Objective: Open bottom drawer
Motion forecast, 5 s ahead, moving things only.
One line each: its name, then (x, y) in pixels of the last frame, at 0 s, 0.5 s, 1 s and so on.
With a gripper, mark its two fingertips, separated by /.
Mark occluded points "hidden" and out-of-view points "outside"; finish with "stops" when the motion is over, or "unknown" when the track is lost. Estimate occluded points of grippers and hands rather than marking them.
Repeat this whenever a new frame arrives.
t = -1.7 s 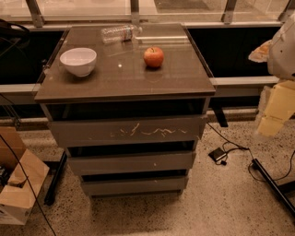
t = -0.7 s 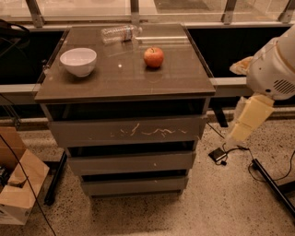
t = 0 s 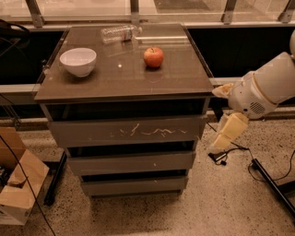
robot gripper: (212, 92)/(212, 151) (208, 108)/(212, 157) (207, 117)/(205, 164) (200, 133)/(196, 177) (196, 145)/(190, 186) (194, 154)/(185, 191) (191, 164)/(180, 197) (185, 169)/(168, 199) (181, 174)/(166, 202) (178, 178)/(166, 205) (174, 183)/(166, 207)

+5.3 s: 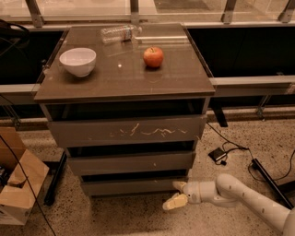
gray drawer: (135, 184) (135, 184) (135, 184) (135, 184) (135, 184) (135, 185) (135, 186) (135, 190) stops
robot gripper: (173, 183)/(164, 207) (170, 180)/(158, 204) (168, 175)/(153, 199) (166, 172)/(151, 195) (165, 171)/(149, 191) (161, 175)/(150, 189) (157, 178)/(151, 186) (163, 176)/(157, 182) (166, 176)/(154, 185) (168, 177)/(151, 188) (165, 179)/(148, 192)

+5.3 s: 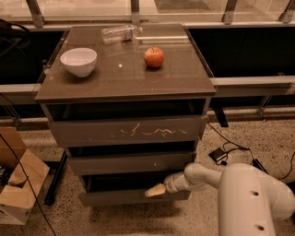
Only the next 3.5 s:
gray drawer: (135, 190) (135, 190) (135, 192) (135, 193) (135, 194) (135, 195) (135, 198) (135, 202)
robot gripper: (163, 180)/(146, 195) (162, 183)/(148, 195) (162, 186)/(147, 200) (163, 191)/(149, 205) (163, 194)/(149, 209) (162, 195)/(148, 211) (162, 202)/(151, 217) (162, 207)/(153, 221)

